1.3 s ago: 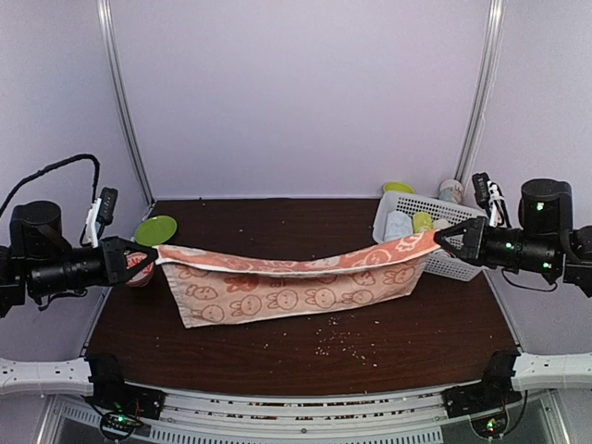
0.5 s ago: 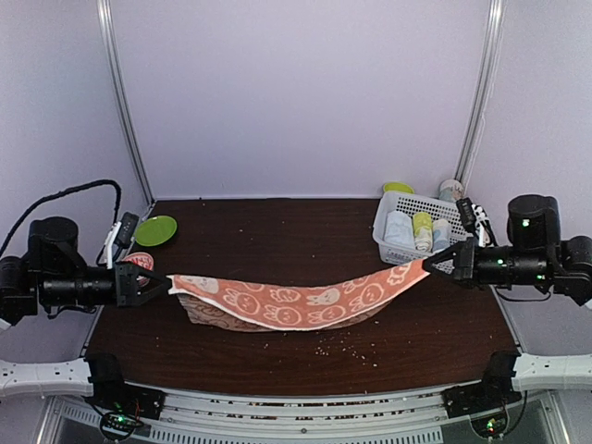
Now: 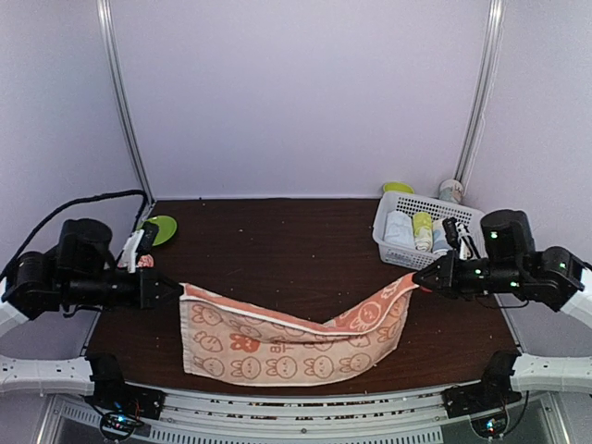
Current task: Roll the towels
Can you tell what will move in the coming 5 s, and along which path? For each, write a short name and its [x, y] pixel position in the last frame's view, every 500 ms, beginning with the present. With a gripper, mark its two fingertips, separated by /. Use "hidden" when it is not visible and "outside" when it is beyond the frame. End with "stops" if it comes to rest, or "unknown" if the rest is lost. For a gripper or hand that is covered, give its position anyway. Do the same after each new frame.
orange bunny-print towel: [292, 342] [294, 332] [295, 322] [296, 314] stops
robot's left gripper: [182, 289]/[182, 289] [195, 272]/[195, 272] [198, 287]/[198, 287] [198, 301]/[198, 301] [198, 303]/[198, 303] [195, 302]/[195, 302] [193, 310]/[193, 310] [193, 317]/[193, 317] [190, 320]/[197, 318] [179, 305]/[198, 299] [182, 299]/[199, 295]
robot's right gripper: [415, 278]/[415, 278] [395, 277]/[395, 277] [392, 284]/[392, 284] [391, 302]/[392, 302] [389, 314]/[389, 314] [391, 313]/[392, 313] [394, 323]/[395, 323] [390, 330]/[391, 330] [386, 331]/[395, 333] [389, 313]/[401, 316] [397, 326]/[403, 326]

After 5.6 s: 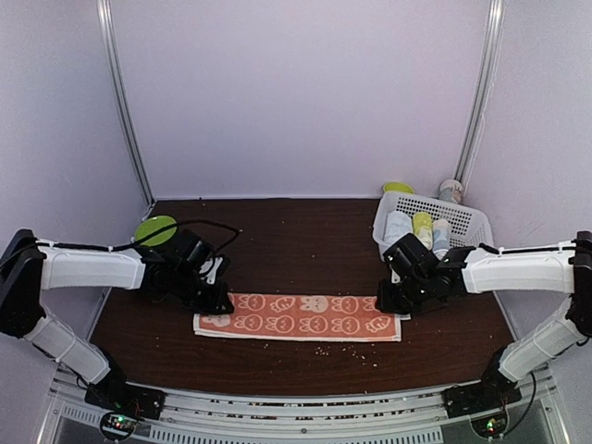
orange bunny-print towel: [298, 317] [301, 318] [314, 321] [319, 323] [318, 324] [306, 325] [299, 327] [299, 327] [300, 327] [303, 328] [311, 324]
robot's left gripper: [232, 310]/[234, 310] [240, 348]/[241, 348] [234, 309]/[242, 310] [231, 294]/[240, 295] [241, 317]/[241, 317] [226, 329]/[226, 329] [212, 333]/[214, 333] [212, 326]/[214, 326] [211, 327]/[213, 327] [212, 325]/[216, 325] [222, 306]/[237, 306]
robot's right gripper: [376, 305]/[381, 305] [386, 328]/[389, 328] [402, 335]/[409, 335] [393, 316]/[402, 317] [387, 315]/[395, 316] [384, 316]/[392, 317] [375, 304]/[389, 306] [396, 324]/[411, 326] [396, 322]/[401, 323] [406, 323]/[406, 323] [422, 289]/[422, 289]

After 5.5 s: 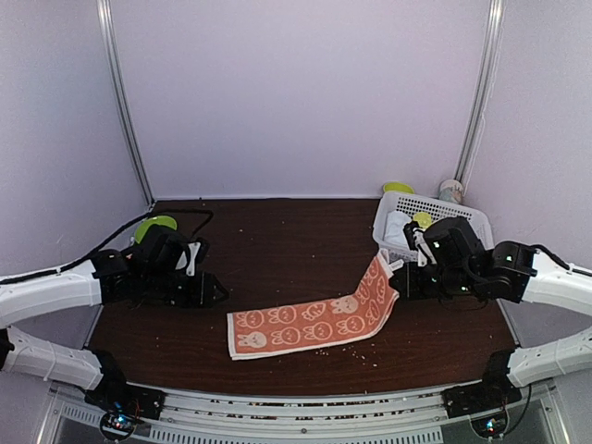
orange bunny-print towel: [319, 319] [307, 322] [295, 325] [287, 329] [282, 330] stops
robot's left gripper: [213, 296]/[227, 295] [199, 300]/[214, 299] [196, 305]/[211, 304] [194, 313]/[209, 312] [193, 314]/[208, 313] [192, 318]/[207, 317] [201, 320]/[215, 319] [259, 318]/[271, 319] [254, 346]/[260, 347] [256, 351]/[257, 351] [253, 332]/[269, 336]
robot's right gripper: [391, 282]/[391, 282] [347, 289]/[347, 289] [305, 302]/[305, 302] [274, 320]/[274, 320] [255, 315]/[255, 315] [241, 330]/[253, 327] [298, 315]/[309, 313] [313, 325]/[323, 324] [307, 304]/[313, 304] [314, 304]/[320, 304] [310, 294]/[322, 295]

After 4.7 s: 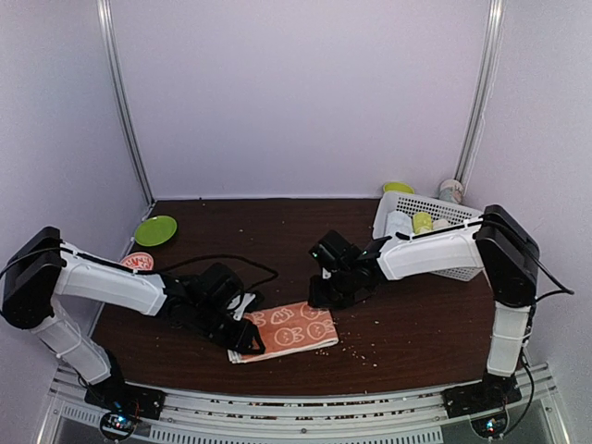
orange bunny-print towel: [281, 331] [278, 331] [278, 330] [278, 329] [278, 329] [278, 329] [287, 329] [299, 328] [311, 327] [309, 327] [306, 330]
robot's left gripper: [252, 348]/[263, 350] [259, 313]/[273, 316] [255, 324]/[260, 325] [253, 321]/[260, 322] [250, 311]/[268, 315] [232, 318]/[249, 323] [230, 321]/[247, 325] [235, 317]/[251, 320] [260, 318]/[274, 321] [265, 330]/[275, 332] [267, 331]/[276, 333]
robot's right gripper: [310, 301]/[322, 302] [310, 319]/[318, 318] [325, 343]/[330, 342] [326, 337]/[341, 336] [327, 322]/[343, 325] [322, 325]/[335, 329] [326, 329]/[328, 329] [353, 320]/[354, 320] [350, 314]/[350, 314] [342, 315]/[342, 315] [325, 322]/[325, 322]

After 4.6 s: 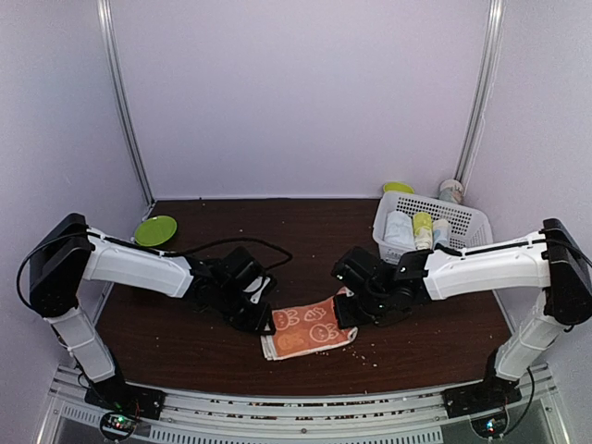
robot's left gripper: [266, 331]/[275, 332] [268, 332]/[276, 333] [268, 332]/[277, 334] [273, 308]/[286, 310] [305, 303]/[312, 304] [315, 309]/[320, 309] [313, 311]/[315, 311] [313, 312]/[315, 312] [313, 313]/[315, 313] [313, 313]/[314, 313] [303, 315]/[311, 315]
robot's right gripper: [340, 317]/[340, 317] [322, 323]/[322, 323] [313, 336]/[317, 335] [305, 337]/[316, 336] [306, 336]/[315, 336] [306, 336]/[315, 336] [313, 333]/[327, 331] [322, 347]/[328, 346] [328, 319]/[344, 319] [329, 330]/[341, 335] [335, 331]/[335, 331]

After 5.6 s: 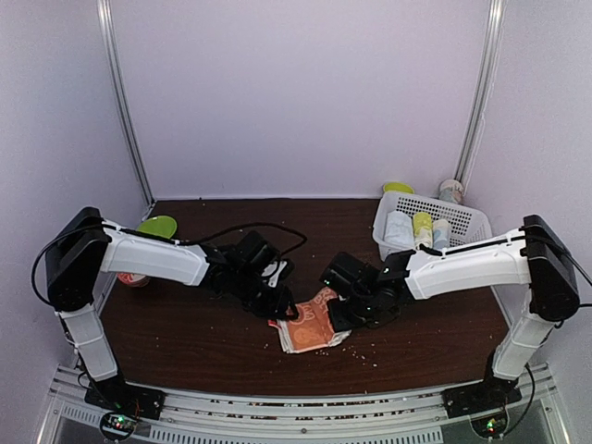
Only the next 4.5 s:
orange bunny-print towel: [313, 323] [308, 325] [305, 325] [302, 326] [298, 326] [293, 326] stops
robot's left gripper: [287, 316]/[297, 316] [288, 323]/[295, 324] [289, 324]/[294, 324] [289, 324]/[293, 324] [282, 327]/[286, 327] [276, 312]/[281, 313] [291, 305]/[295, 305] [291, 311]/[291, 311] stops
robot's right gripper: [338, 320]/[339, 320] [328, 320]/[329, 319] [314, 323]/[321, 321] [301, 325]/[312, 324] [290, 335]/[303, 334] [286, 333]/[299, 332] [285, 333]/[297, 333] [287, 332]/[301, 332] [298, 336]/[305, 335] [305, 354]/[315, 350]

